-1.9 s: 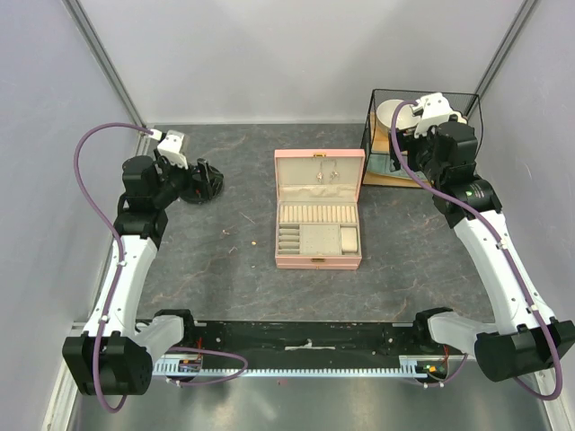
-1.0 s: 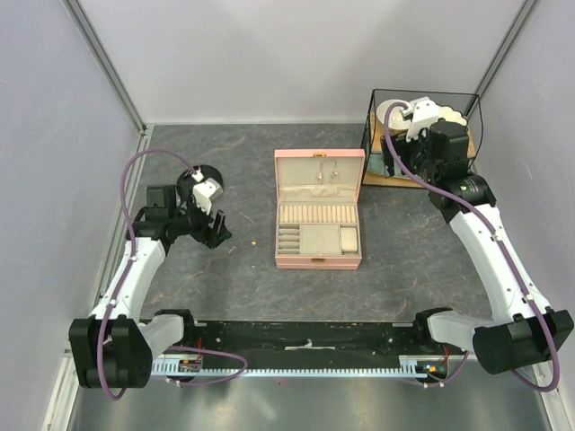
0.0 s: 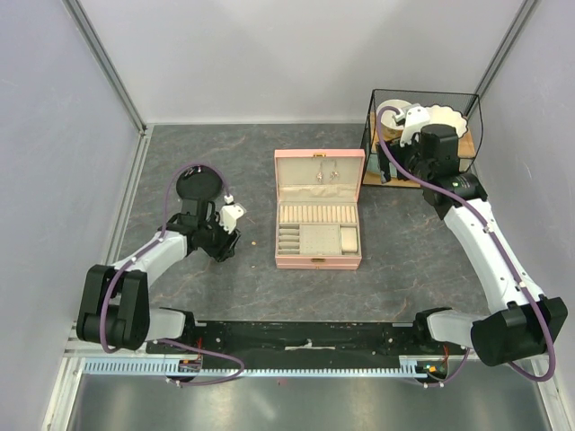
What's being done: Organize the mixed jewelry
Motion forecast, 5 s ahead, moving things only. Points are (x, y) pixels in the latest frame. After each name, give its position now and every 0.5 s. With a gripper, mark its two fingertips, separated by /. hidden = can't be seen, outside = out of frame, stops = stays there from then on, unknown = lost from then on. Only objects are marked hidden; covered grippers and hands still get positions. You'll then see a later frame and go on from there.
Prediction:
robot's left gripper: (224, 243)/(233, 253) (226, 240)/(234, 249) (226, 239)/(234, 247) (228, 241)/(234, 248) (231, 242)/(234, 246) (234, 243)/(234, 243) (237, 229)/(237, 229) (277, 195)/(277, 195) (304, 205)/(304, 205) (322, 216)/(322, 216) (330, 217)/(330, 217)
robot's right gripper: (380, 164)/(411, 154) (380, 166)/(411, 155) (380, 166)/(411, 155) (380, 166)/(411, 155) (380, 166)/(411, 155) (380, 167)/(411, 156) (380, 167)/(412, 156) (382, 167)/(413, 156) (388, 162)/(420, 152) (399, 160)/(433, 152) (423, 172)/(457, 168)

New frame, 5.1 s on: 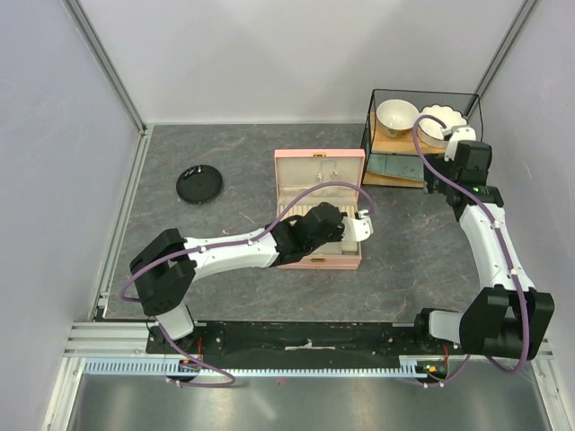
robot's right gripper: (432, 181)/(465, 179) (455, 204)/(490, 206) (452, 203)/(487, 205) (449, 205)/(482, 206) stops

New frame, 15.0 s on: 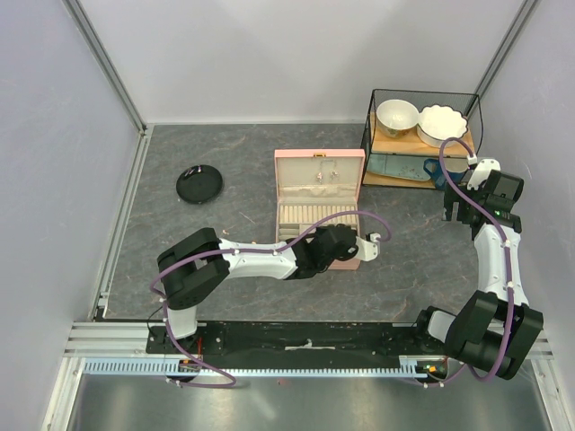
robot's left gripper: (334, 227)/(334, 227) (333, 229)/(334, 231) (333, 231)/(333, 233) (336, 222)/(336, 225) (285, 186)/(289, 190) (236, 205)/(240, 208) (222, 223)/(224, 227) (224, 225)/(225, 229) stops

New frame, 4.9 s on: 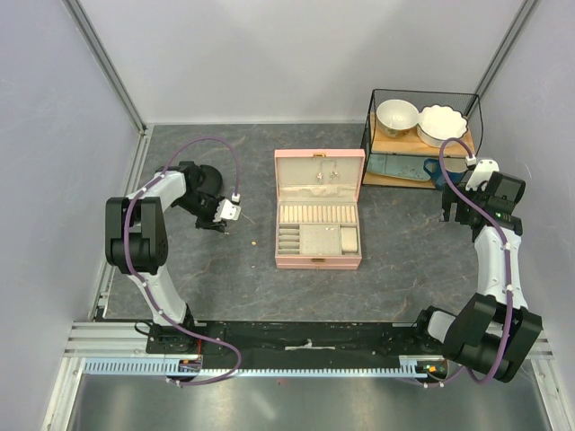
small gold earring: (226, 233) (226, 233) (226, 233) (227, 233) (227, 233) (230, 234) (239, 233) (265, 229) (290, 227) (306, 238) (313, 238)
robot's left gripper: (226, 226)/(225, 231) (227, 229)/(225, 235) (228, 230)/(226, 235) (228, 230)/(226, 235) (228, 233)/(227, 234) (230, 235)/(230, 235) (236, 234)/(236, 234) (267, 230)/(267, 230) (289, 223)/(289, 223) (305, 239)/(305, 239) (314, 237)/(314, 237)

